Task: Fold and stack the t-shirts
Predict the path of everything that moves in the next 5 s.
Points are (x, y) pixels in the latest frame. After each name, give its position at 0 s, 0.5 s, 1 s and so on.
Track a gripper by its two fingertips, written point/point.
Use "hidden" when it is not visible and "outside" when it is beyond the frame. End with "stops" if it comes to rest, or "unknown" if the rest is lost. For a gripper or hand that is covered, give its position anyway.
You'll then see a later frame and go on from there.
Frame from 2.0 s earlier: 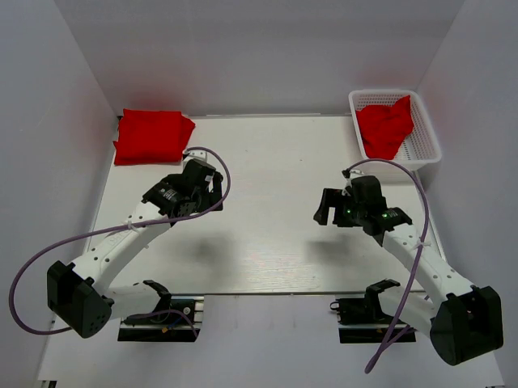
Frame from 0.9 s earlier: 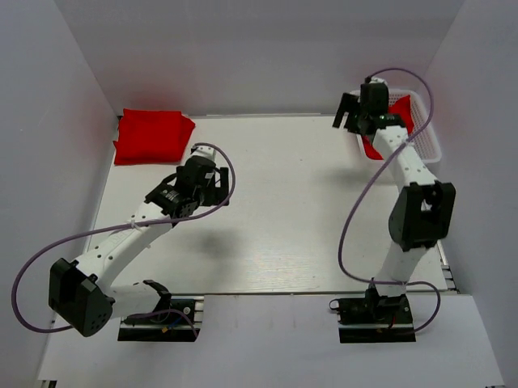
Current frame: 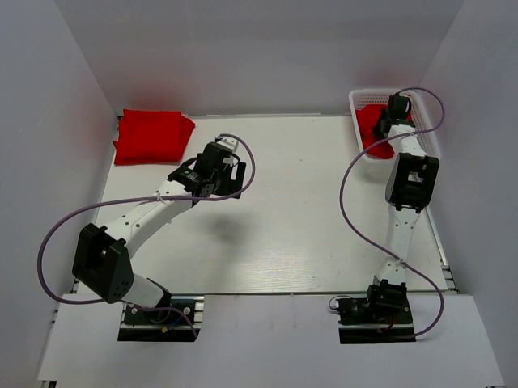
red t-shirt: (384, 129) (359, 123) (334, 117) (290, 139) (264, 223) (264, 223) (264, 223) (265, 223) (265, 223) (270, 221) (281, 170)
robot's left gripper: (210, 182)/(236, 189) (210, 185)/(237, 190) (204, 194)/(232, 194) (182, 205)/(212, 200) (176, 221)/(205, 215) (217, 219)/(242, 224) (257, 228)/(279, 241) (266, 238)/(269, 239) (264, 238)/(264, 238) (255, 231)/(255, 231) (221, 158)/(221, 158)
robot's right gripper: (379, 134)/(379, 134) (396, 99)/(396, 99) (405, 48)/(405, 48) (308, 104)/(308, 104) (286, 198)/(301, 194) (310, 205)/(332, 203) (308, 219)/(329, 219) (292, 220)/(310, 220) (277, 221)/(295, 222) (294, 216)/(294, 216) (331, 134)/(331, 134)

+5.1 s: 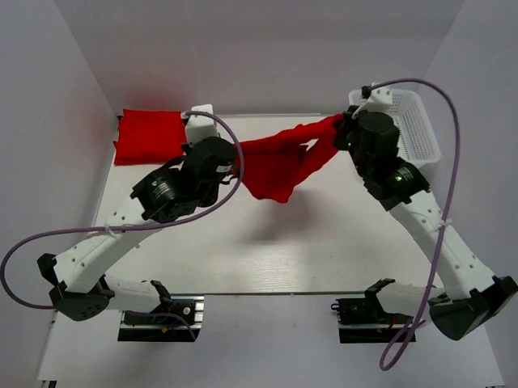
red t-shirt: (283, 159) (272, 158) (278, 162) (278, 167) (276, 201) (264, 192) (262, 183) stops
robot's left gripper: (215, 151)/(215, 151) (144, 136)/(144, 136) (154, 130)/(154, 130) (157, 112)/(157, 112) (204, 153)/(204, 153) (204, 154)/(204, 154) (195, 137)/(217, 135) (205, 140)/(227, 145) (240, 188)/(259, 203) (235, 195)/(254, 210) (244, 202)/(254, 212)
robot's right gripper: (339, 122)/(339, 122) (383, 102)/(383, 102) (415, 98)/(415, 98) (475, 97)/(475, 97) (369, 134)/(369, 134) (342, 133)/(342, 133) (325, 123)/(337, 122) (308, 124)/(332, 121) (306, 206)/(329, 206) (312, 205)/(334, 205) (316, 210)/(340, 211)

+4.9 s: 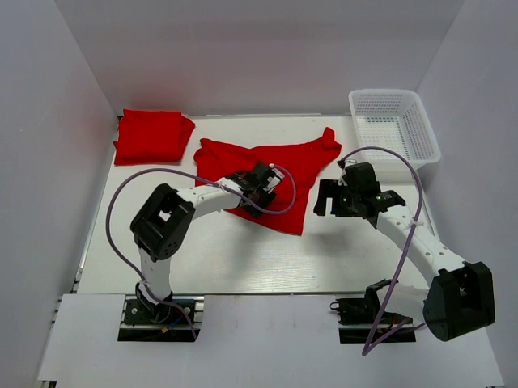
red t-shirt: (262, 180) (262, 180) (264, 180) (265, 180) (266, 179) (272, 177) (266, 169) (270, 140) (281, 168) (274, 197) (269, 186)
robot's left gripper: (242, 201)/(256, 212) (252, 207)/(252, 207) (257, 199)/(257, 199) (254, 180)/(254, 180) (252, 182)/(252, 182) (241, 150)/(241, 150) (189, 108)/(189, 108) (103, 101)/(103, 101) (122, 100)/(122, 100) (196, 153)/(196, 153) (189, 151)/(189, 151)
robot's right gripper: (315, 210)/(339, 210) (317, 212)/(341, 213) (309, 219)/(331, 221) (295, 229)/(315, 230) (294, 224)/(294, 224) (315, 193)/(315, 193) (378, 142)/(378, 142) (465, 110)/(465, 110) (475, 105)/(475, 105) (375, 132)/(375, 132) (361, 114)/(361, 114)

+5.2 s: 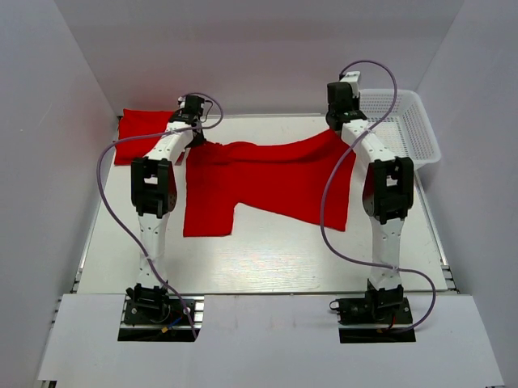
red t-shirt: (267, 182) (267, 182) (267, 182) (267, 182) (267, 182) (267, 182) (268, 182) (268, 182) (270, 178) (272, 173) (268, 167)
robot's left gripper: (190, 146)/(195, 145) (189, 135)/(212, 133) (173, 187)/(199, 181) (171, 233)/(196, 224) (181, 235)/(195, 228) (184, 232)/(193, 227) (190, 226)/(190, 226) (190, 230)/(190, 230) (191, 233)/(191, 233) (190, 224)/(190, 224) (165, 142)/(165, 142)
robot's right gripper: (358, 116)/(358, 116) (344, 113)/(368, 113) (340, 158)/(366, 160) (330, 193)/(355, 195) (331, 195)/(356, 198) (332, 198)/(357, 201) (330, 214)/(355, 217) (328, 220)/(351, 228) (331, 218)/(345, 226) (338, 220)/(338, 220) (363, 143)/(363, 143)

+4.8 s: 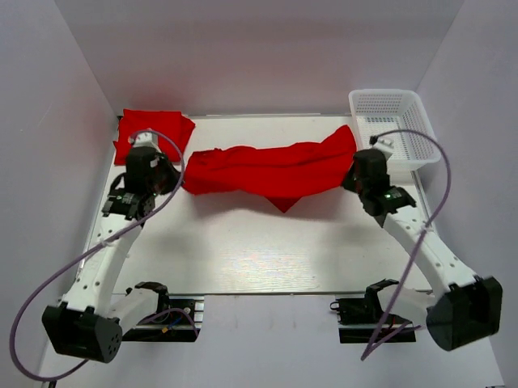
red t-shirt: (273, 169) (259, 163) (247, 179) (262, 214) (269, 245) (267, 228) (266, 219) (269, 222) (273, 229) (274, 232) (275, 233)
robot's left gripper: (181, 176)/(181, 176) (121, 105)/(121, 105) (18, 94)/(18, 94) (51, 71)/(51, 71) (192, 127)/(192, 127) (207, 135)/(207, 135) (204, 151)/(204, 151) (195, 165)/(195, 165) (197, 199)/(197, 199) (204, 222)/(204, 222) (208, 245)/(208, 245)
robot's right gripper: (348, 175)/(348, 175) (396, 116)/(396, 116) (455, 116)/(455, 116) (452, 117)/(452, 117) (349, 158)/(349, 158) (332, 147)/(332, 147) (333, 140)/(333, 140) (339, 141)/(339, 141) (344, 149)/(344, 149) (347, 152)/(347, 152) (348, 162)/(348, 162)

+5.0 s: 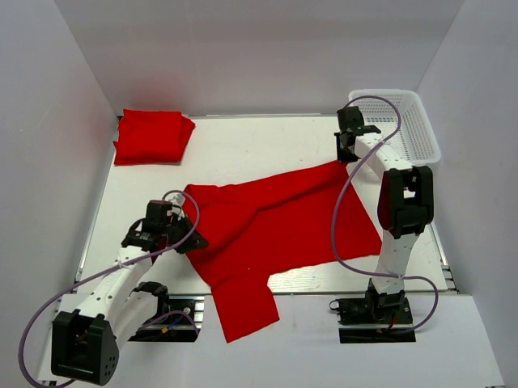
red t-shirt: (275, 233) (275, 234) (274, 234) (272, 232) (266, 221) (260, 206) stops
robot's left gripper: (208, 243)/(208, 243) (198, 248)/(218, 239) (202, 209)/(223, 200) (201, 202)/(222, 192) (196, 188)/(216, 177) (199, 164)/(218, 153) (193, 163)/(214, 154) (194, 215)/(217, 208) (183, 278)/(211, 270) (193, 281)/(216, 276) (196, 285)/(216, 282)
robot's right gripper: (348, 161)/(348, 161) (345, 168)/(354, 168) (325, 165)/(349, 163) (309, 168)/(330, 168) (316, 159)/(337, 163) (319, 152)/(340, 157) (316, 142)/(338, 144) (325, 183)/(349, 186) (335, 210)/(360, 216) stops

